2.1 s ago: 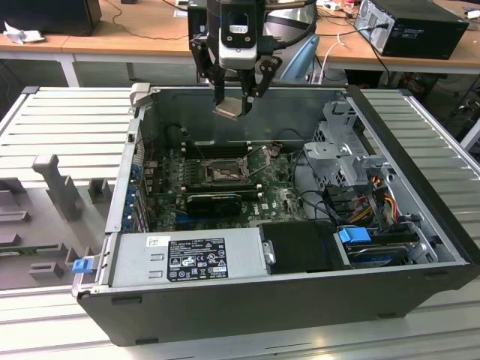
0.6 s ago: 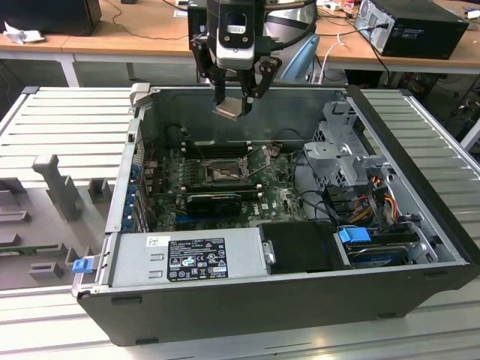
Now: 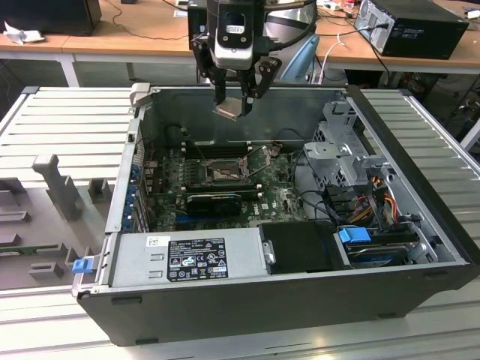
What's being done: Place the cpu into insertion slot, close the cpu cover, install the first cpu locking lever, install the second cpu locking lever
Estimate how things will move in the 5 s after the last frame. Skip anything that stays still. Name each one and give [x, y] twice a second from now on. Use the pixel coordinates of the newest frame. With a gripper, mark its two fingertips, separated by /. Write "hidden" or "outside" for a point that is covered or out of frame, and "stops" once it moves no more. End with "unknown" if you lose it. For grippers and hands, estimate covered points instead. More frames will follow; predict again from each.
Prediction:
silver cpu chip: [230, 108] [230, 108] [230, 108] [231, 109] [231, 109] [231, 110] [231, 113] [231, 115] [232, 117] stops
gripper: [245, 115]/[222, 106] [245, 116]/[223, 106] [245, 116]/[223, 106] [245, 116]/[224, 106] [245, 117]/[224, 106] [245, 118]/[225, 106] [244, 121]/[226, 109] [244, 125]/[226, 113] [244, 126]/[227, 114] stops

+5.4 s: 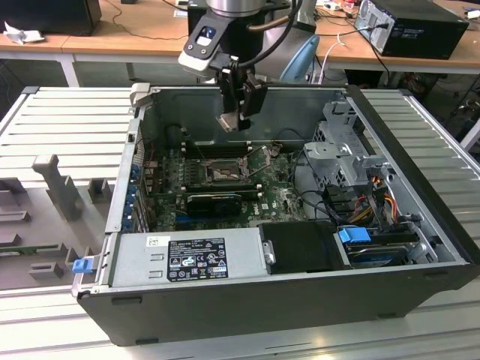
silver cpu chip: [233, 121] [233, 124] [233, 127] [233, 130] [233, 133] [233, 133] [233, 135] [233, 136] [233, 138] stops
gripper: [243, 131]/[231, 116] [242, 133]/[231, 119] [241, 139]/[231, 124] [241, 143]/[231, 127] [240, 144]/[233, 129] [240, 145]/[232, 130] [240, 146]/[232, 130] [240, 146]/[232, 131] [239, 148]/[233, 133] stops

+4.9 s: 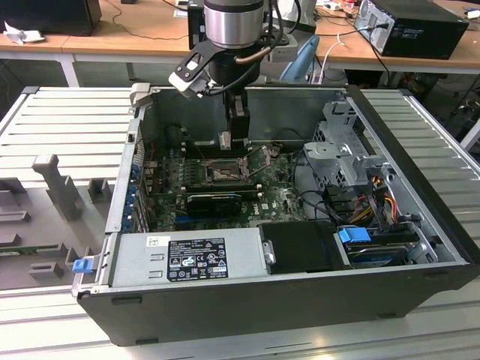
silver cpu chip: [233, 140] [233, 141] [233, 142] [233, 143] [233, 144] [232, 149] [231, 153] [231, 156] [231, 159] stops
gripper: [237, 152]/[234, 136] [237, 152]/[234, 136] [237, 153]/[234, 138] [237, 154]/[234, 138] [236, 156]/[234, 140] [236, 161]/[234, 145] [235, 165]/[233, 148] [235, 168]/[233, 152] [235, 170]/[233, 154] stops

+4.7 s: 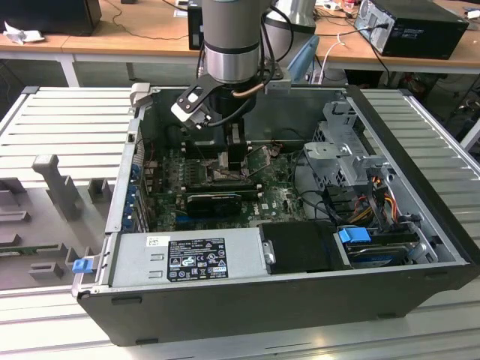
gripper: [235, 172]/[232, 156] [234, 173]/[232, 157] [234, 174]/[232, 158] [234, 174]/[232, 159] [233, 172]/[231, 157] [233, 172]/[231, 157] [232, 172]/[231, 157] [232, 172]/[230, 156] [231, 173]/[229, 158] [228, 176]/[226, 161] [226, 179]/[225, 164]

